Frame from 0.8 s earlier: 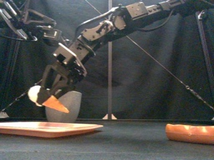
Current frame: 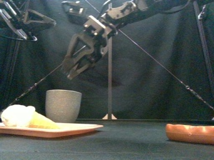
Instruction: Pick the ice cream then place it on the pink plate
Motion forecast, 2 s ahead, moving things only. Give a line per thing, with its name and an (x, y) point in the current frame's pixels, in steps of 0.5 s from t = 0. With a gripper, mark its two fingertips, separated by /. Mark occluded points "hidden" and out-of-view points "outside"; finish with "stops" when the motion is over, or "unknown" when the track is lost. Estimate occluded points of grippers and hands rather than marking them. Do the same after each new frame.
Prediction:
right gripper: (63, 72)/(69, 79) (118, 28)/(117, 39) (160, 9)/(153, 24) (173, 13)/(165, 27) (173, 16)/(165, 30)

